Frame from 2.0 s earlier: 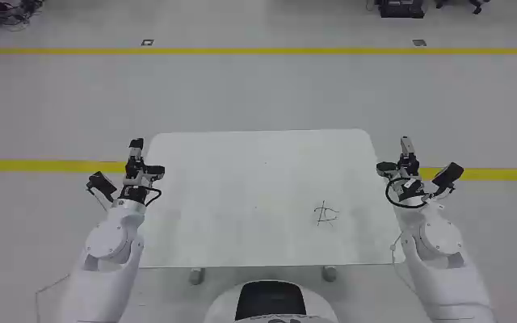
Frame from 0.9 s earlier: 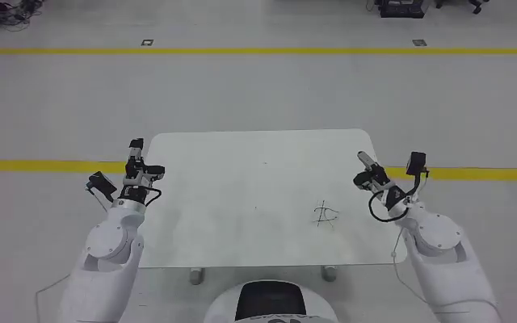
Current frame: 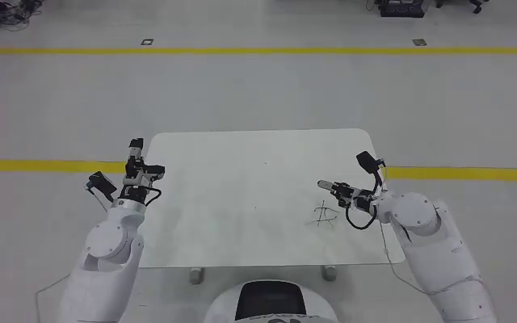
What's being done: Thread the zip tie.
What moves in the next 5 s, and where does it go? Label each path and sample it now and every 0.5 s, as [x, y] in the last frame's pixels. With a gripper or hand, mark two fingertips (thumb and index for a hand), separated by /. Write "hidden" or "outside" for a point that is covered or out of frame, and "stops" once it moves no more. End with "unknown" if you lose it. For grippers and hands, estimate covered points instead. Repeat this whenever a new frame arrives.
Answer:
robot's right gripper: [317, 182]/[341, 198] [315, 187]/[343, 202] [304, 203]/[338, 210] [303, 207]/[338, 214] [303, 208]/[338, 215] [301, 209]/[336, 215] [302, 205]/[337, 212] [307, 208]/[335, 213] [314, 210]/[330, 213] [316, 211]/[324, 213] [317, 212]/[323, 214]

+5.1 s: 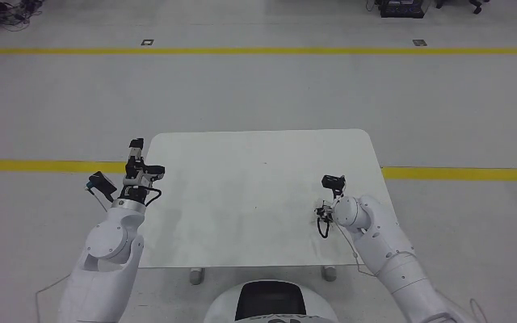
black zip tie: [322, 213] [321, 213] [321, 212] [324, 206] [328, 196] [332, 185] [334, 176] [336, 167] [334, 160] [329, 157] [330, 156]
robot's right gripper: [318, 213]/[323, 214] [315, 212]/[322, 214] [317, 213]/[320, 214] [322, 207]/[322, 207] [321, 201]/[321, 201] [331, 182]/[331, 182] [337, 164]/[338, 164] [337, 164]/[338, 164] [327, 156]/[327, 156] stops

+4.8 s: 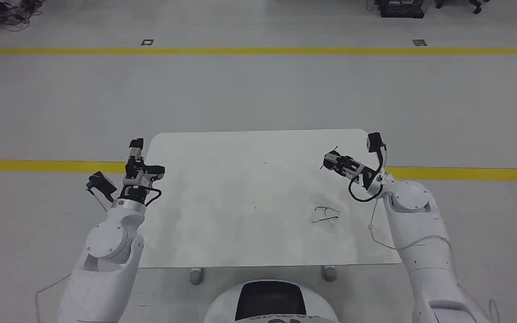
black zip tie: [329, 157] [332, 153] [337, 161] [332, 164] [324, 165] [317, 167] [309, 169] [299, 173] [289, 177] [282, 180] [281, 179]
robot's left gripper: [157, 168]/[138, 140] [157, 168]/[138, 140] [157, 168]/[138, 140] [157, 168]/[138, 140] [157, 168]/[138, 140] [201, 177]/[191, 152] [215, 182]/[206, 156] [240, 198]/[239, 172] [256, 196]/[258, 173] [260, 195]/[262, 172] [267, 194]/[268, 172]
robot's right gripper: [324, 155]/[324, 155] [324, 154]/[324, 154] [339, 158]/[339, 158] [327, 159]/[327, 160] [327, 159]/[327, 160] [313, 164]/[312, 164] [308, 164]/[308, 165] [296, 168]/[296, 168] [283, 174]/[283, 174] [278, 175]/[278, 175] [276, 175]/[276, 175]

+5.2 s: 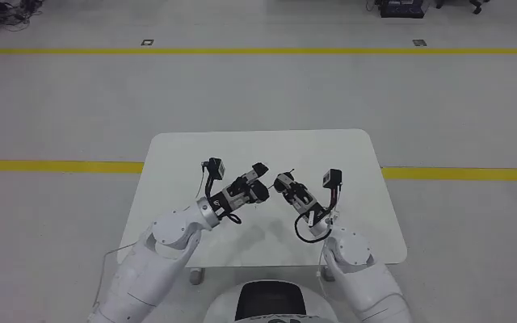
black zip tie: [280, 179] [281, 179] [282, 177] [283, 175] [284, 176] [284, 177] [284, 179] [283, 182] [281, 189] [283, 200] [284, 211]
robot's left gripper: [264, 189]/[263, 167] [265, 188]/[264, 167] [265, 189]/[266, 169] [270, 186]/[271, 175] [272, 184]/[273, 179] [273, 185]/[274, 181] [274, 185]/[274, 185] [274, 190]/[274, 190] [272, 191]/[272, 191] [270, 203]/[270, 203] [274, 216]/[274, 216]
robot's right gripper: [278, 174]/[278, 174] [278, 172]/[278, 173] [280, 171]/[280, 171] [279, 171]/[279, 171] [279, 172]/[279, 172] [279, 172]/[279, 173] [280, 174]/[280, 174] [292, 177]/[284, 189] [295, 179]/[284, 193] [321, 187]/[295, 205] [323, 196]/[296, 217]

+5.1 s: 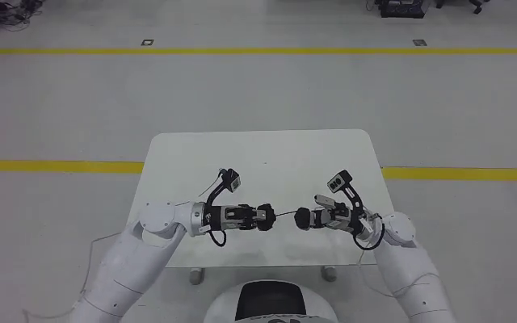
robot's left gripper: [275, 215]/[275, 215] [275, 216]/[275, 216] [276, 215]/[276, 215] [276, 216]/[276, 216] [276, 216]/[276, 216] [276, 216]/[276, 216] [276, 216]/[276, 216] [276, 216]/[276, 216] [276, 216]/[276, 216] [271, 222]/[275, 210] [271, 221]/[274, 204]
robot's right gripper: [319, 196]/[294, 218] [318, 198]/[292, 220] [322, 196]/[297, 219] [312, 202]/[298, 215] [310, 207]/[301, 214] [309, 207]/[303, 213] [310, 204]/[303, 210] [307, 206]/[300, 212] [304, 210]/[304, 210] [303, 208]/[303, 209] [303, 199]/[303, 199]

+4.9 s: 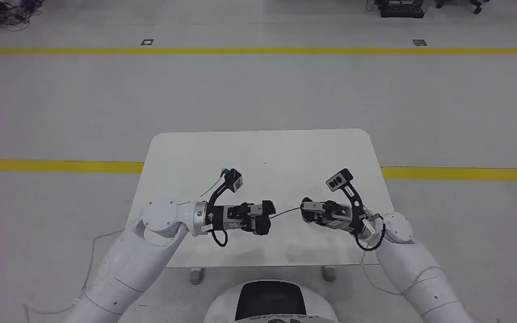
black zip tie: [286, 212] [288, 197] [282, 199] [278, 199] [280, 199] [279, 201] [277, 202] [277, 204] [278, 206] stops
robot's left gripper: [268, 223]/[272, 207] [277, 213]/[280, 198] [280, 213]/[283, 197] [282, 213]/[286, 197] [281, 212]/[280, 191] [281, 212]/[280, 192] [280, 214]/[280, 194] [281, 215]/[281, 196] [283, 215]/[285, 198] [285, 214]/[287, 202] [286, 214]/[288, 204]
robot's right gripper: [301, 205]/[301, 206] [301, 195]/[301, 195] [295, 197]/[294, 197] [290, 197]/[290, 197] [295, 196]/[295, 196] [292, 197]/[292, 198] [291, 199]/[290, 199] [290, 202]/[290, 202] [290, 204]/[290, 204] stops

